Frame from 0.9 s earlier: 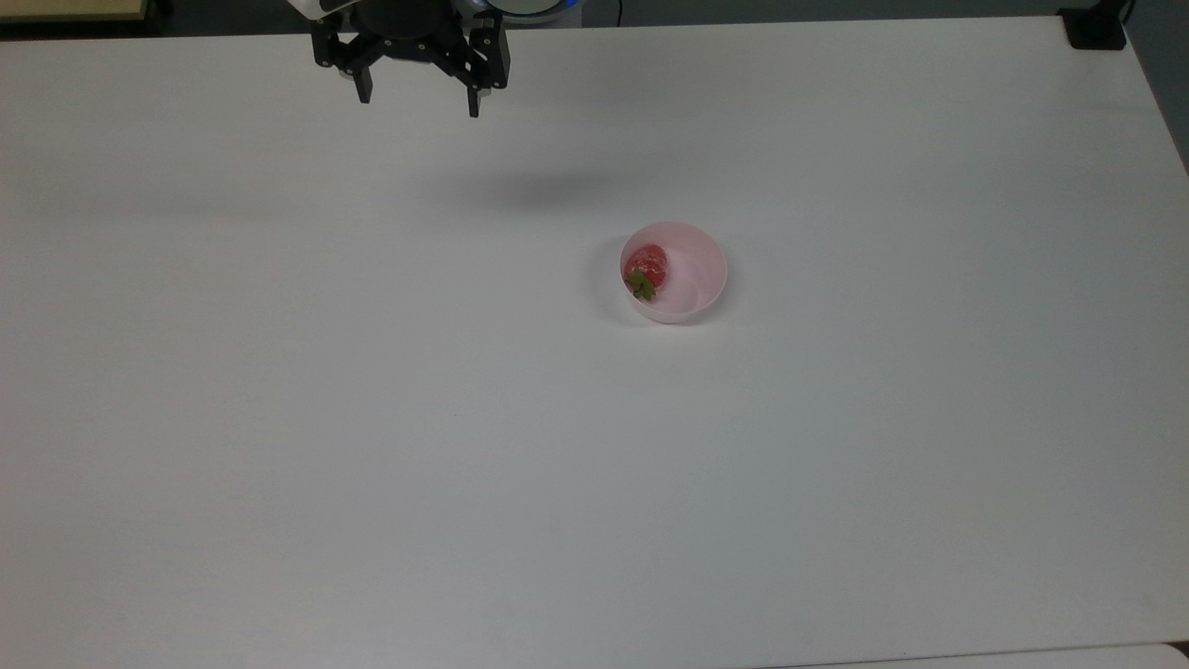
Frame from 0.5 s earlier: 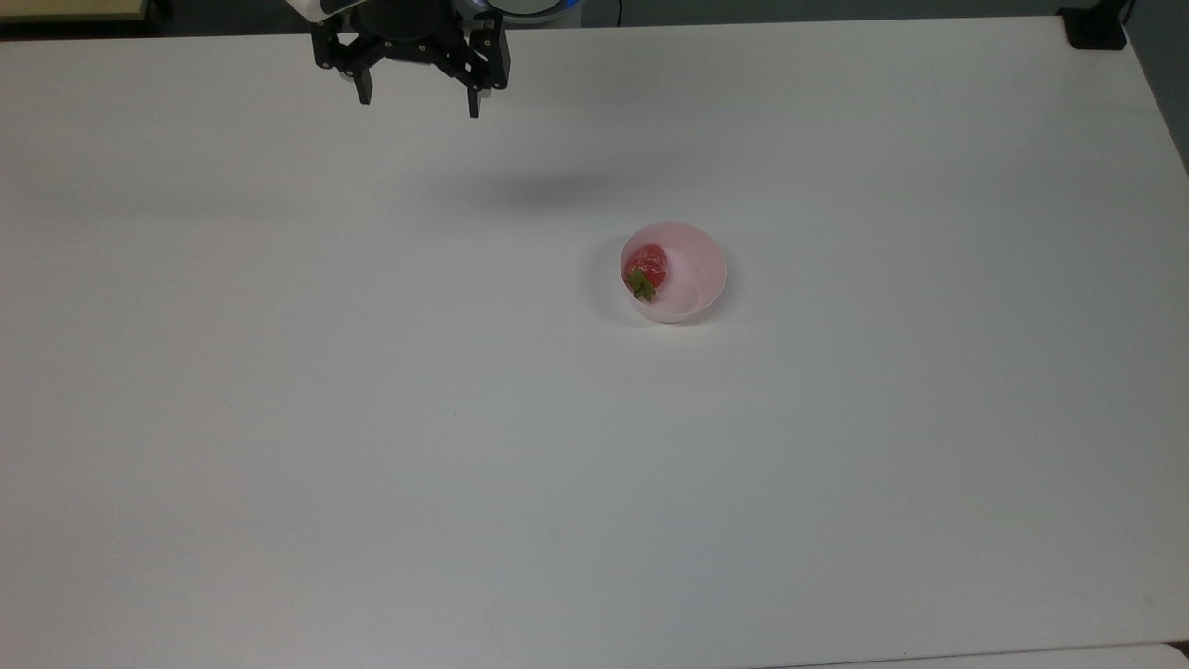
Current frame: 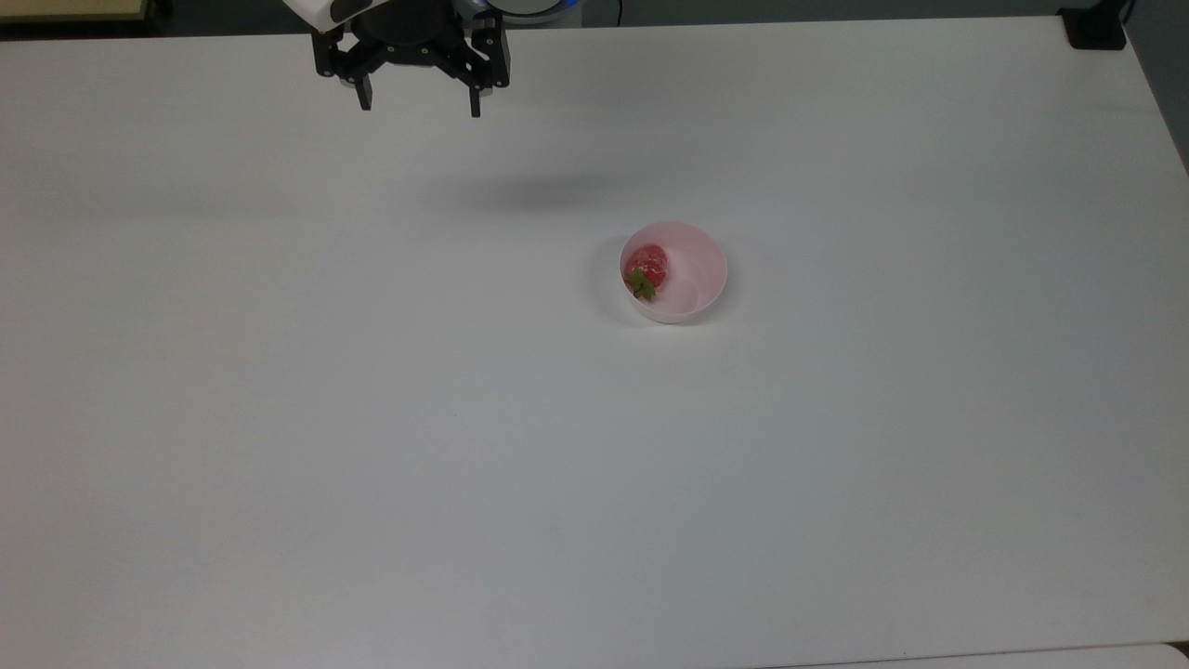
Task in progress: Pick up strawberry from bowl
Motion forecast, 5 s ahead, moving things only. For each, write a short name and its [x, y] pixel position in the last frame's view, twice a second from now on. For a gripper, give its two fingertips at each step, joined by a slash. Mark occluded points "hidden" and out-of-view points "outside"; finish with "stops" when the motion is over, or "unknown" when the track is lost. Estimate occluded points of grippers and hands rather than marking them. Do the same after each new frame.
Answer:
red strawberry: [645, 271] [645, 271] [645, 271] [645, 271] [645, 271] [643, 273] [660, 276] stops
gripper: [374, 101]/[471, 108] [411, 111]/[507, 113] [561, 188]/[648, 189] [609, 260]/[683, 265] [638, 277]/[707, 283] [631, 280]/[697, 286] [642, 286]/[688, 290] [648, 289]/[685, 292] [644, 290]/[681, 293] [621, 273]/[690, 278] [621, 261]/[691, 261]

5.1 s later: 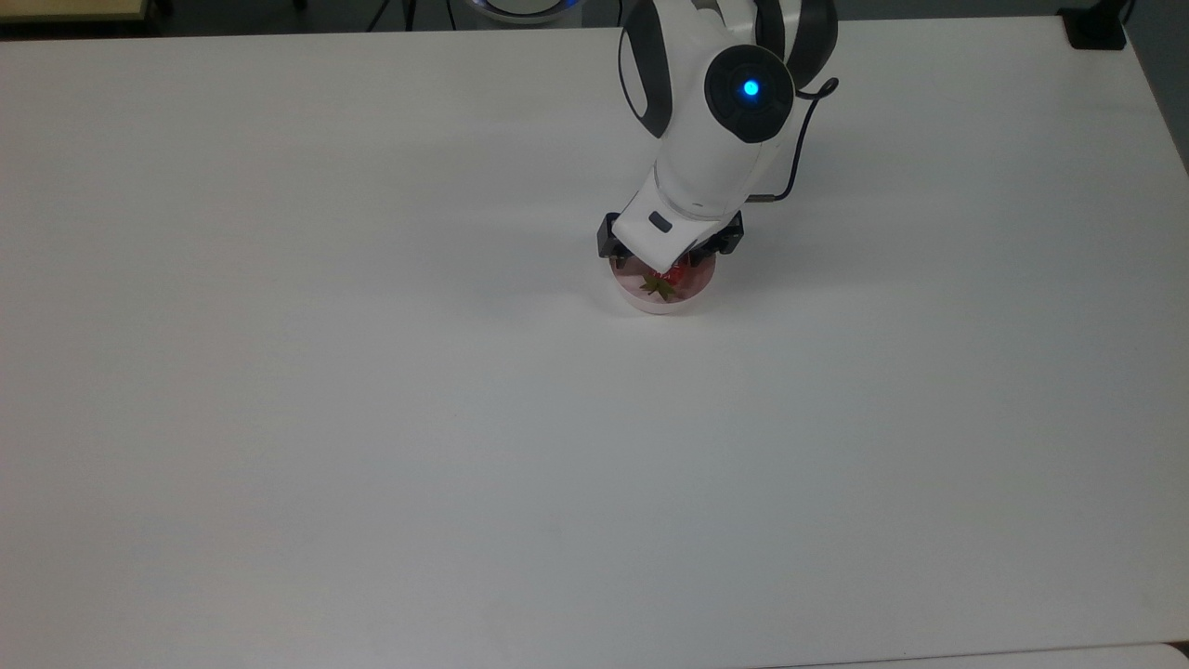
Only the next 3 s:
red strawberry: [667, 275] [663, 275] [665, 277] [610, 274] [445, 283] [441, 307] [437, 307]
gripper: [623, 261]/[691, 260] [641, 264]/[671, 263] [643, 269]/[675, 268] [597, 257]/[632, 257] [417, 268]/[450, 269] [411, 283]/[467, 284] [402, 175]/[494, 190]

